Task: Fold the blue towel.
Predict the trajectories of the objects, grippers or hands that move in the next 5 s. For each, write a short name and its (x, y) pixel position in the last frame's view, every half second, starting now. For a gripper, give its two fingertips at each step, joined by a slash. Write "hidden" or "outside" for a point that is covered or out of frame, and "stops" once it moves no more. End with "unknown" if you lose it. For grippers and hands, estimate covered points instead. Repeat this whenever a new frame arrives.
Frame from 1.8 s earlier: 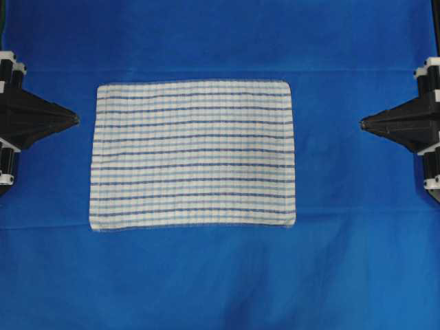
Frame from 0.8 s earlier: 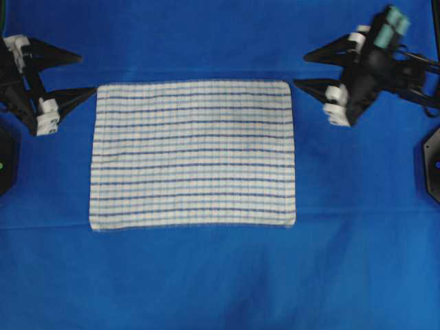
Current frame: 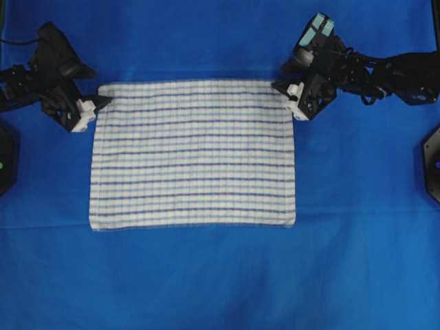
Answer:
blue and white striped towel: (193, 154) (193, 153) (194, 151) (194, 157) (195, 164) (194, 175) (194, 185) stops
robot's left gripper: (96, 73)/(113, 103) (105, 89)/(109, 97) (104, 81)/(108, 88) (107, 92)/(110, 100) (106, 139)/(107, 147) (93, 187)/(92, 195) (90, 200)/(89, 208) (94, 193)/(89, 217) (100, 155)/(100, 182) (101, 144)/(105, 174) (105, 144)/(111, 174)
robot's right gripper: (272, 94)/(288, 66) (278, 87)/(284, 77) (278, 78)/(284, 67) (277, 83)/(283, 72) (275, 137)/(278, 124) (288, 195)/(289, 181) (292, 209)/(291, 194) (284, 219)/(284, 191) (279, 185)/(284, 147) (280, 168)/(289, 134) (280, 168)/(290, 135)

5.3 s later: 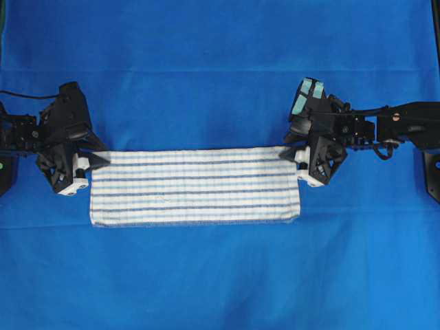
blue and white striped towel: (195, 187) (195, 186) (196, 174) (200, 153) (216, 140) (242, 128) (259, 130) (266, 133) (245, 135) (238, 135) (222, 144)
robot's left gripper: (105, 149)/(109, 164) (106, 156)/(107, 159) (105, 147)/(105, 150) (98, 149)/(98, 153) (143, 179)/(143, 183) (234, 216)/(234, 220) (283, 225)/(283, 230) (277, 226)/(277, 230) (223, 221)/(223, 225) (225, 219)/(225, 228) (213, 193)/(213, 235)
robot's right gripper: (281, 164)/(289, 134) (283, 153)/(286, 142) (287, 143)/(290, 131) (291, 135)/(294, 122) (262, 97)/(267, 84) (248, 34)/(254, 22) (258, 22)/(265, 9) (263, 29)/(270, 17) (231, 32)/(237, 20) (229, 38)/(234, 25) (224, 51)/(237, 12)

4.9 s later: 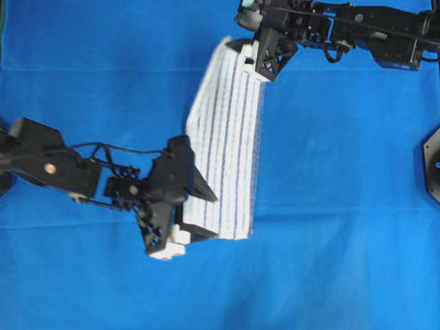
blue and white striped towel: (223, 144) (221, 141) (220, 140) (220, 140) (220, 140) (220, 140) (220, 140) (220, 141) (218, 119) (217, 124) (216, 145)
robot's left gripper: (219, 199)/(219, 239) (188, 141)/(189, 183) (172, 91)/(177, 134) (171, 82)/(178, 124) (183, 36)/(199, 74) (196, 27)/(216, 58) (200, 35)/(213, 56) (208, 50)/(211, 54) (200, 22)/(202, 26) (197, 45)/(199, 49) (193, 126)/(194, 131)
robot's right gripper: (224, 52)/(238, 12) (245, 63)/(258, 24) (283, 119)/(289, 76) (279, 113)/(287, 72) (266, 70)/(284, 33) (257, 66)/(278, 37) (258, 63)/(273, 42) (260, 62)/(266, 51) (255, 31)/(262, 21) (251, 49)/(257, 38) (248, 127)/(252, 114)

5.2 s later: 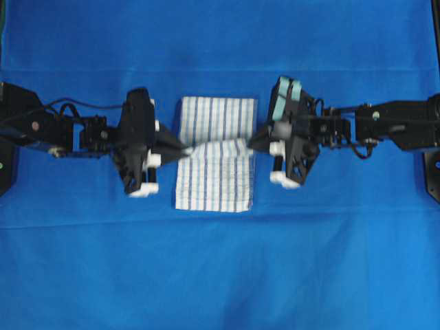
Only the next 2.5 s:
blue and white striped towel: (216, 154) (216, 162) stops
robot's left gripper: (189, 152)/(190, 157) (185, 187)/(184, 193) (184, 185)/(184, 190) (184, 166)/(179, 206) (144, 146)/(137, 192) (85, 121)/(79, 168)
robot's right gripper: (249, 155)/(252, 141) (252, 195)/(253, 181) (247, 196)/(248, 181) (246, 210)/(246, 173) (295, 186)/(292, 143) (357, 168)/(353, 123)

